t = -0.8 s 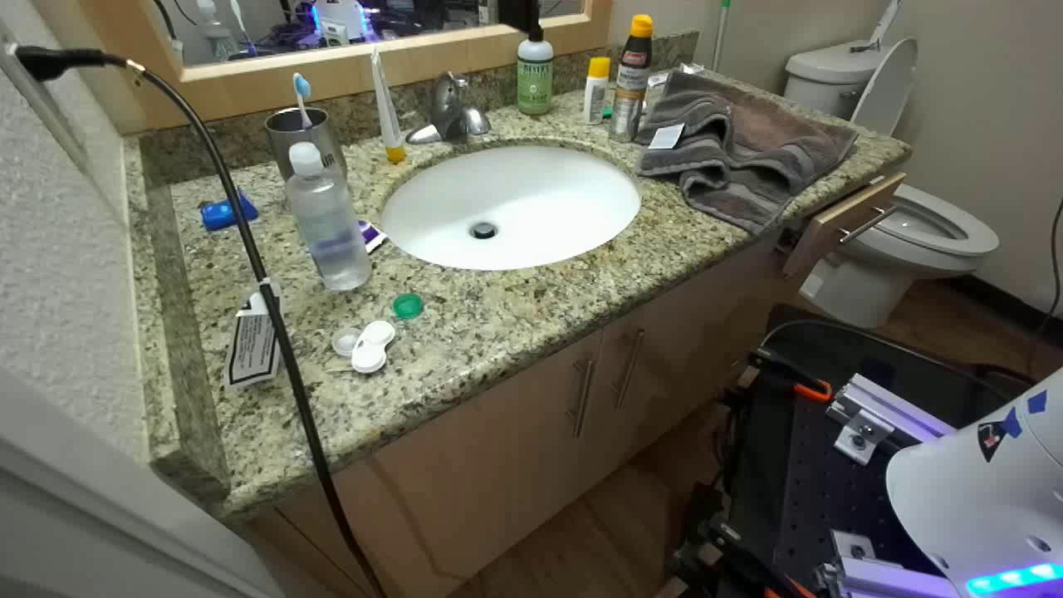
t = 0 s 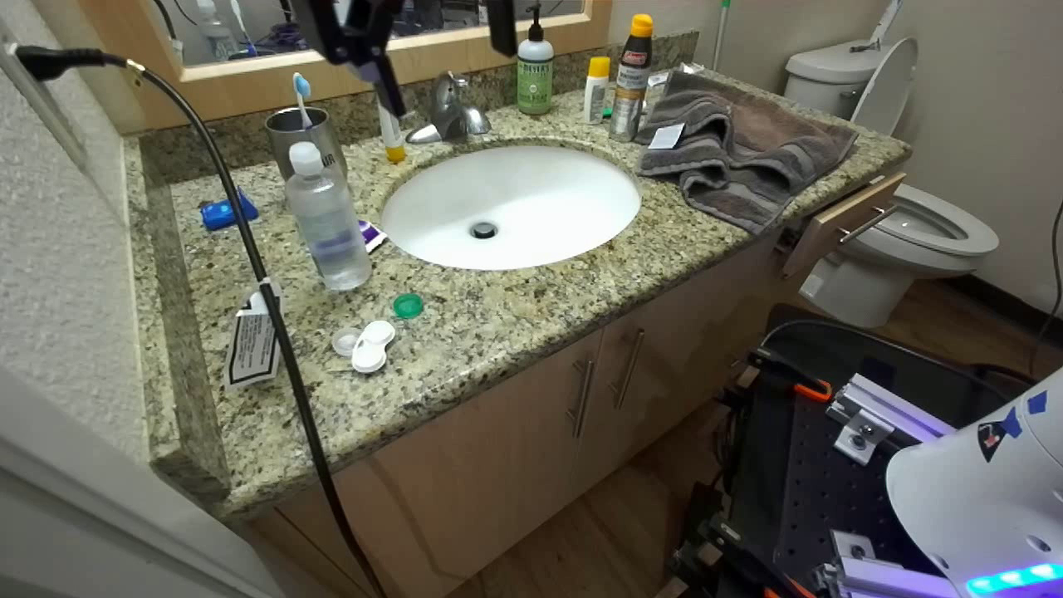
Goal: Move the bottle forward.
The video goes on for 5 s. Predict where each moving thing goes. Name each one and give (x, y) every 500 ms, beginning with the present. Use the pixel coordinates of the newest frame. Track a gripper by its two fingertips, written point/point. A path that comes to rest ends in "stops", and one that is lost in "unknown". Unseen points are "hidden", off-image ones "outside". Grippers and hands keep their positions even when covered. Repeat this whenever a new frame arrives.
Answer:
clear plastic bottle: (327, 221) (327, 221) (327, 221) (327, 221) (327, 221) (327, 221) (327, 221) (327, 221) (329, 219) (344, 208) (359, 197)
black robot gripper: (399, 115)/(505, 55) (351, 122)/(468, 72) (290, 146)/(415, 117) (222, 179)/(355, 175) (231, 170)/(350, 180) (251, 159)/(354, 173) (262, 172)/(355, 187) (275, 183)/(360, 199) (287, 175)/(368, 191) (300, 164)/(374, 179) (313, 153)/(380, 167)

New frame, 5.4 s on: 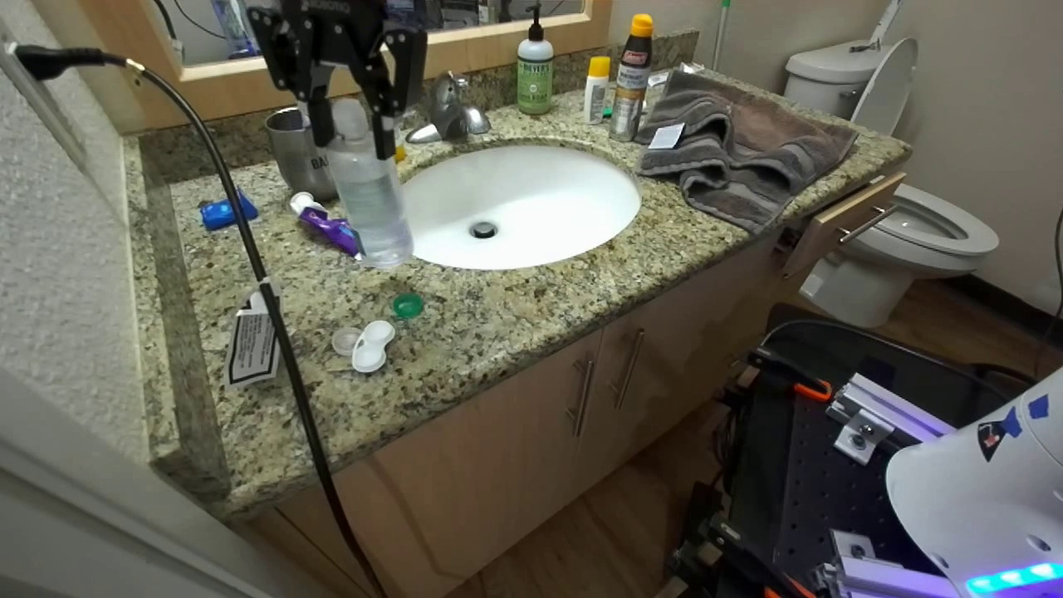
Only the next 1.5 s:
clear plastic bottle: (370, 188) (437, 304) (503, 420) (565, 528)
black robot gripper: (324, 145)/(385, 158) (360, 172)/(428, 187) (395, 199)/(470, 217) (428, 224)/(510, 244)

